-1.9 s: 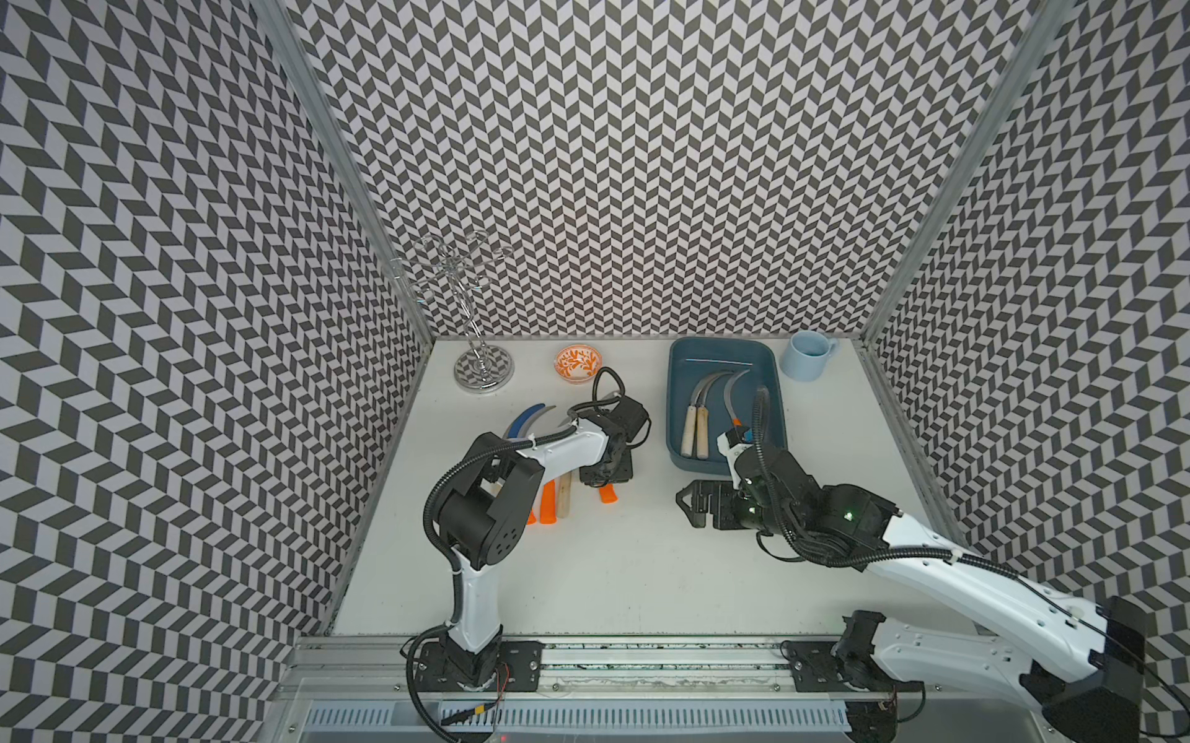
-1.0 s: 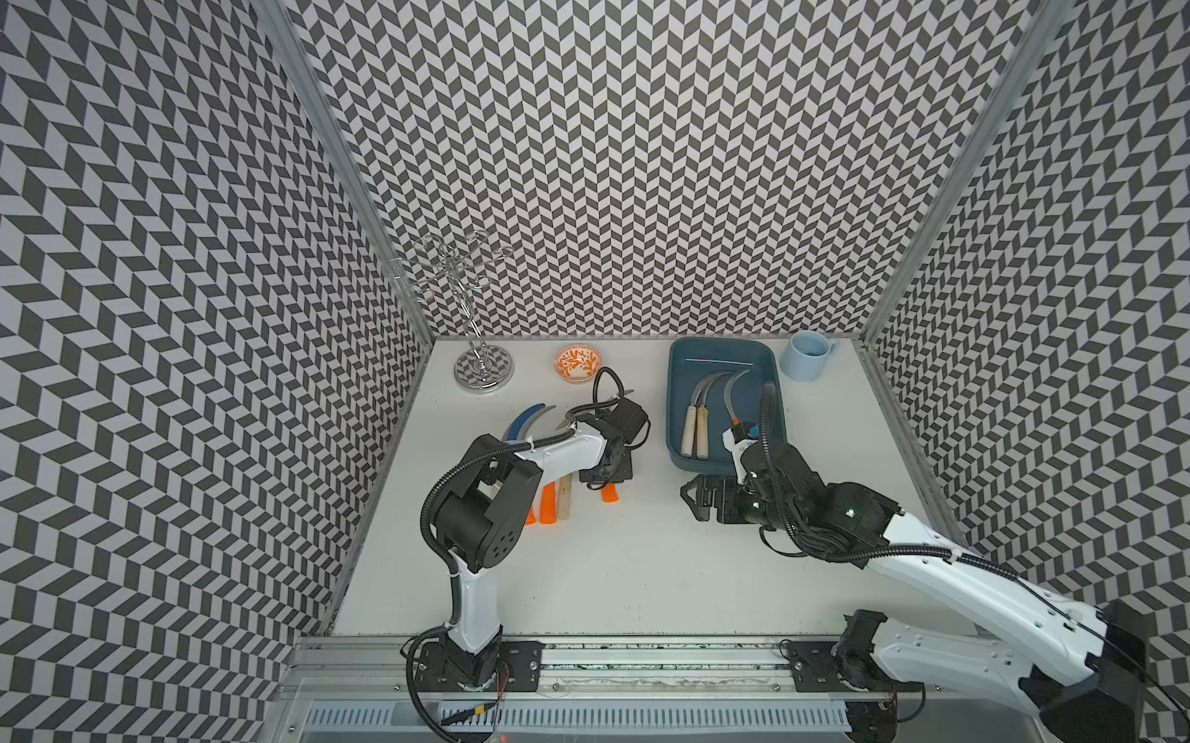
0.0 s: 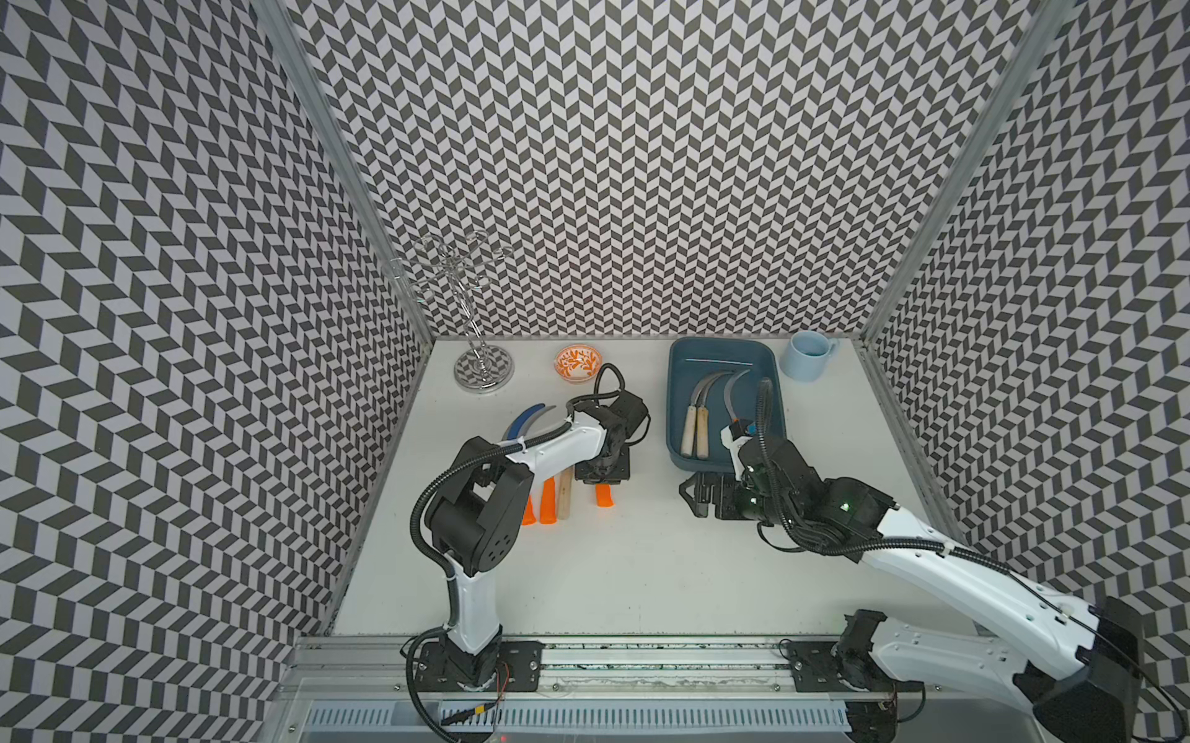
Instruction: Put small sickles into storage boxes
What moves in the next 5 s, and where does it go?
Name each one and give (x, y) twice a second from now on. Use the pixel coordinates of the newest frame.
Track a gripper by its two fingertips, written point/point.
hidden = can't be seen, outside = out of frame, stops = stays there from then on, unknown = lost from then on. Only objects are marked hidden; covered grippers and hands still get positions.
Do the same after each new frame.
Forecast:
orange-handled sickle: (602, 455) (622, 425) (644, 399) (682, 395) (708, 399) (724, 408) (731, 415) stops
left gripper: (595, 479)/(612, 479) (614, 452)/(631, 452) (636, 426)/(653, 426) (673, 421)/(690, 421) (698, 426)/(714, 426) (713, 436)/(730, 436) (714, 435)/(742, 434) (697, 417)/(738, 415) (648, 427)/(688, 425) (602, 456)/(643, 453) (570, 483)/(612, 479)
right gripper: (679, 487)/(697, 516) (686, 481)/(704, 510) (699, 474)/(716, 500) (719, 468)/(733, 492) (729, 468)/(742, 492) (732, 468)/(745, 494) (734, 468)/(747, 493) (724, 467)/(740, 494) (697, 472)/(719, 501) (663, 491)/(689, 523) (642, 510)/(667, 541)

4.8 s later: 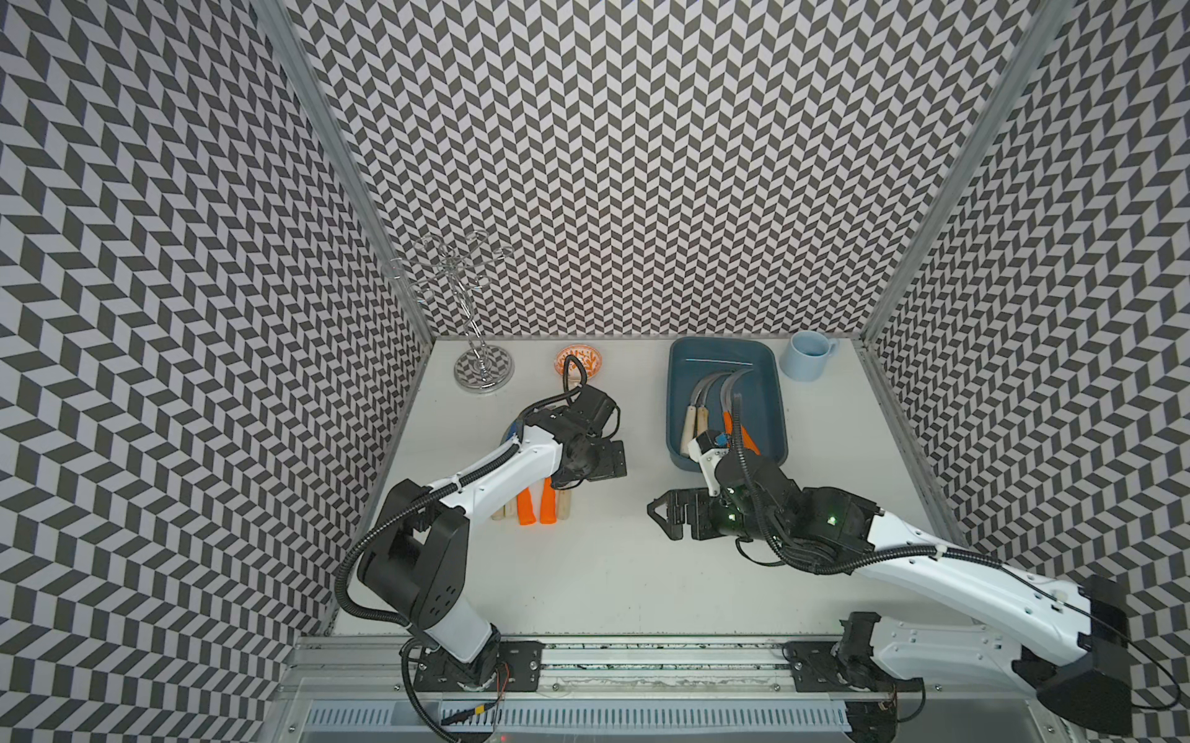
wooden-handled sickle with grey blade: (571, 464) (571, 464) (571, 464) (572, 462) (575, 459) (597, 434) (630, 406) (668, 393) (697, 394) (715, 404) (720, 411)
left gripper: (582, 477)/(625, 474) (556, 490)/(597, 485) (558, 496)/(595, 490) (561, 493)/(587, 490) (565, 488)/(582, 488) (588, 462)/(604, 462) (621, 434)/(637, 434) (658, 421)/(674, 421) (687, 422)/(703, 422) (706, 432)/(721, 432) (711, 438)/(727, 438)
right gripper: (647, 507)/(673, 539) (636, 513)/(660, 544) (638, 511)/(660, 542) (641, 508)/(662, 539) (644, 503)/(665, 535) (662, 484)/(681, 515) (686, 462)/(702, 488) (711, 449)/(725, 473) (732, 449)/(743, 474) (736, 457)/(747, 482) (736, 460)/(747, 484)

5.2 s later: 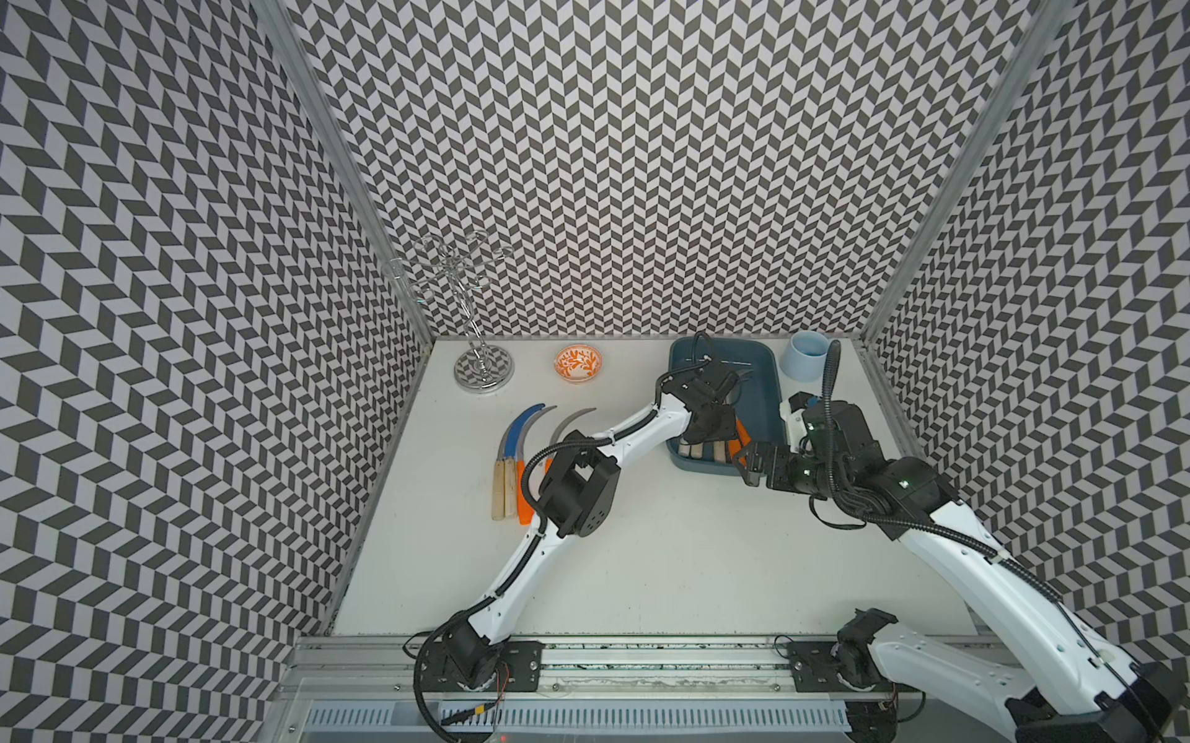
orange-handled sickle: (554, 472) (554, 472) (554, 472) (554, 472) (554, 472) (554, 472) (554, 472) (556, 470) (562, 466) (569, 463) (588, 437)
left gripper: (712, 438)/(729, 438) (705, 412)/(746, 411) (664, 434)/(703, 433) (606, 465)/(647, 460) (557, 495)/(598, 489) (542, 509)/(580, 503) (539, 516)/(573, 513) (547, 511)/(563, 511) (552, 507)/(569, 507) (560, 502)/(576, 502) (576, 476)/(593, 476)
right gripper: (736, 461)/(747, 485) (729, 461)/(746, 487) (698, 480)/(722, 512) (665, 519)/(691, 554) (648, 542)/(673, 577) (647, 543)/(670, 578) (649, 539)/(671, 574) (651, 531)/(673, 568) (656, 520)/(677, 555) (667, 511)/(686, 546) (679, 500)/(699, 535)

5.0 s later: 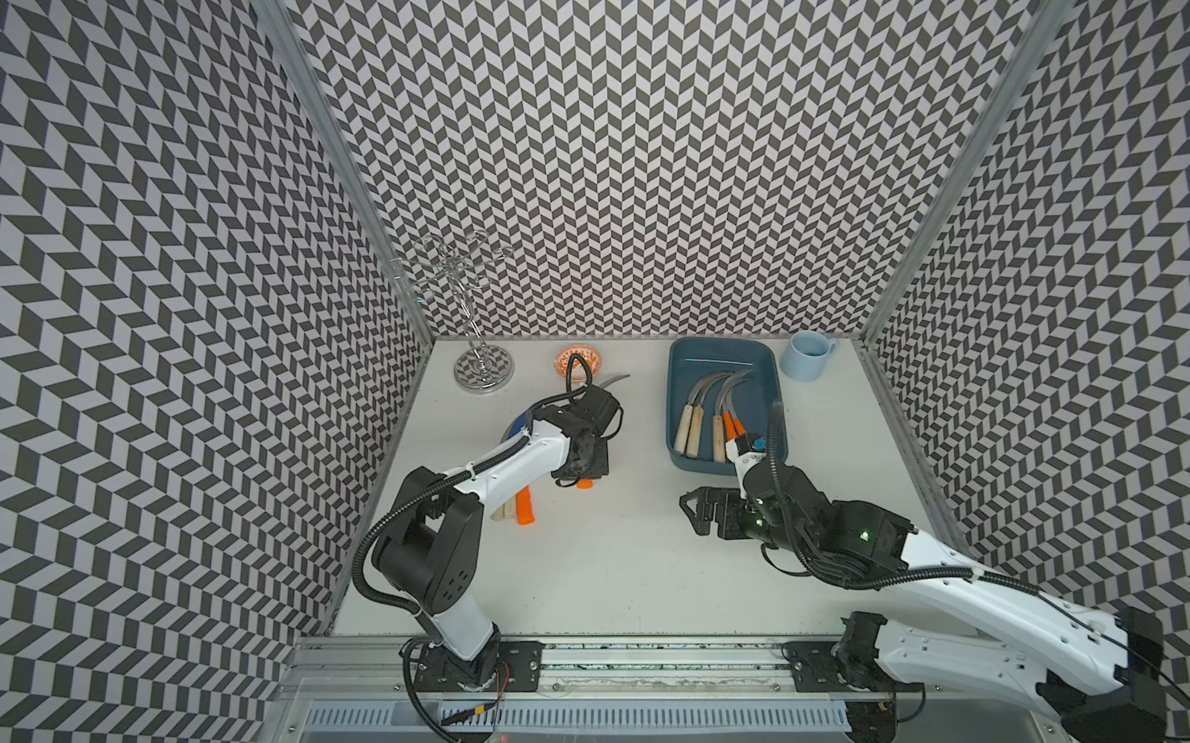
orange-handled sickle: (588, 437) (619, 407) (659, 400) (697, 396) (714, 411) (712, 416) stops
left gripper: (576, 476)/(593, 476) (608, 446)/(625, 446) (648, 436)/(665, 436) (684, 429)/(701, 429) (701, 446)/(718, 446) (697, 442)/(723, 442) (697, 414)/(738, 412) (627, 442)/(666, 438) (580, 472)/(621, 466) (543, 502)/(584, 492) (525, 511)/(566, 501)
right gripper: (679, 500)/(699, 535) (699, 487)/(716, 518) (715, 481)/(731, 509) (729, 476)/(744, 502) (733, 481)/(747, 507) (734, 481)/(751, 509) (725, 479)/(747, 509) (697, 487)/(723, 520) (660, 513)/(688, 548) (640, 528)/(666, 559) (634, 531)/(662, 564)

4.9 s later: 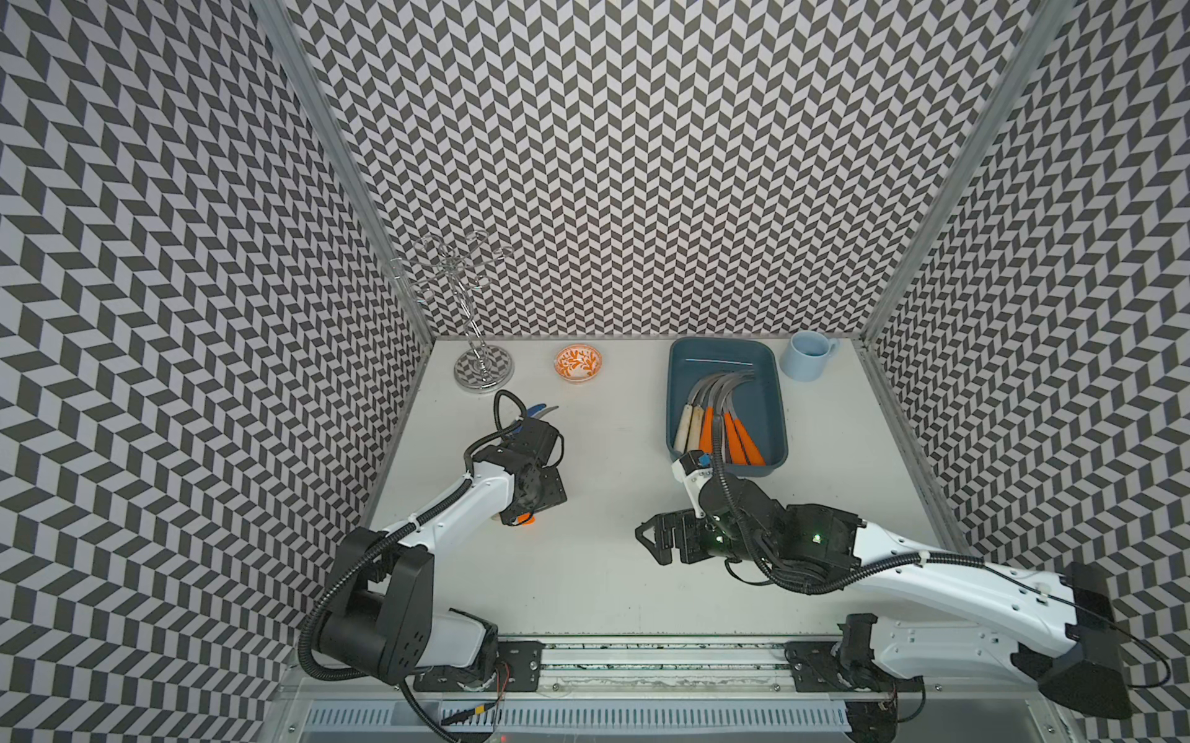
orange-handled sickle: (526, 470) (529, 470) (533, 470) (543, 467) (567, 471) (595, 444) (629, 413) (670, 396) (701, 400) (708, 408) (709, 415)
left gripper: (526, 511)/(567, 500) (522, 513)/(559, 505) (525, 510)/(547, 507) (537, 506)/(554, 504) (560, 508)/(577, 508) (588, 481)/(604, 481) (620, 448)/(637, 448) (659, 428)/(675, 428) (690, 433)/(706, 433) (696, 440)/(714, 440) (696, 435)/(726, 434)
right gripper: (634, 531)/(662, 565) (635, 530)/(662, 563) (639, 526)/(665, 560) (643, 521)/(667, 556) (655, 509)/(677, 546) (677, 494)/(698, 528) (697, 478)/(716, 508) (718, 466)/(734, 494) (734, 463)/(748, 487) stops

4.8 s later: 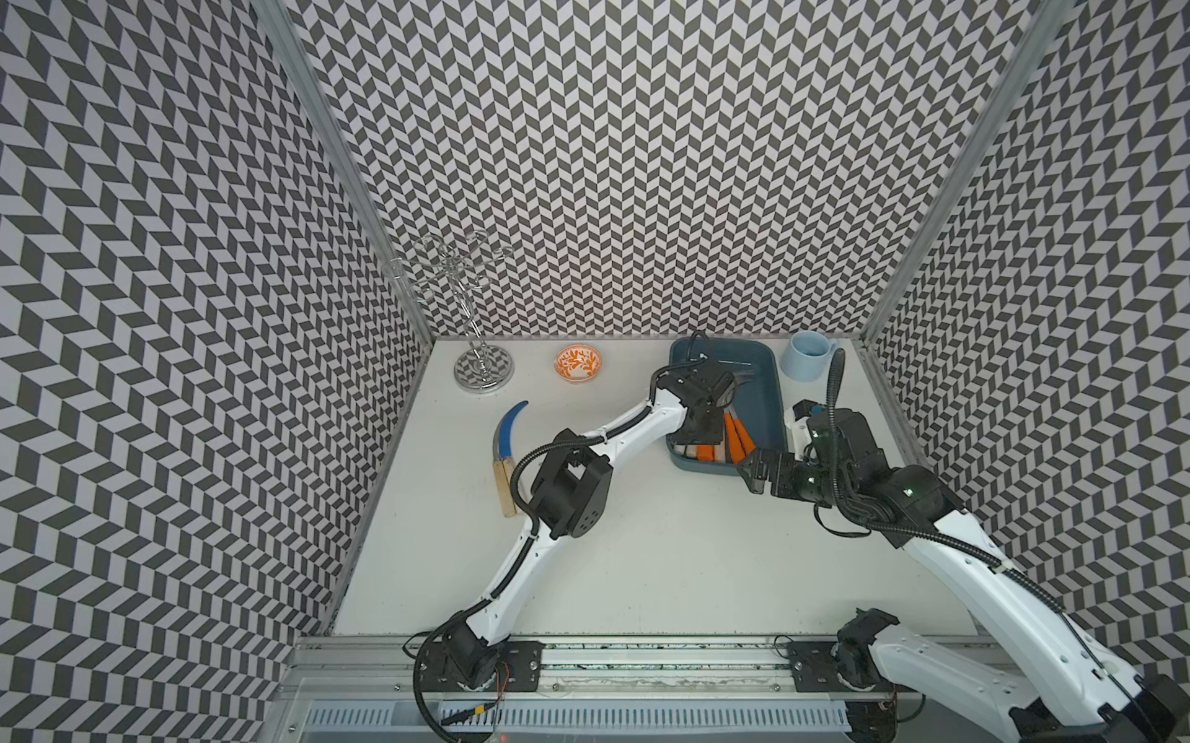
wooden-handled sickle with blue blade: (511, 455) (511, 455) (511, 455) (511, 455) (511, 455) (511, 455) (514, 454) (519, 452) (530, 447) (559, 434) (580, 424)
left gripper: (697, 444)/(716, 444) (693, 422)/(733, 420) (646, 439)/(687, 436) (588, 467)/(628, 461) (541, 487)/(580, 475) (516, 492)/(555, 475) (513, 493)/(543, 481) (518, 491)/(536, 486) (526, 485)/(544, 482) (554, 472)/(570, 470) (575, 461)/(591, 459)
right gripper: (738, 466)/(751, 492) (734, 469)/(754, 497) (708, 483)/(732, 515) (676, 508)/(702, 541) (645, 535)/(672, 567) (624, 546)/(653, 578) (621, 540)/(649, 573) (620, 530)/(646, 564) (629, 507)/(650, 541) (659, 481)/(678, 513) (677, 472)/(695, 503)

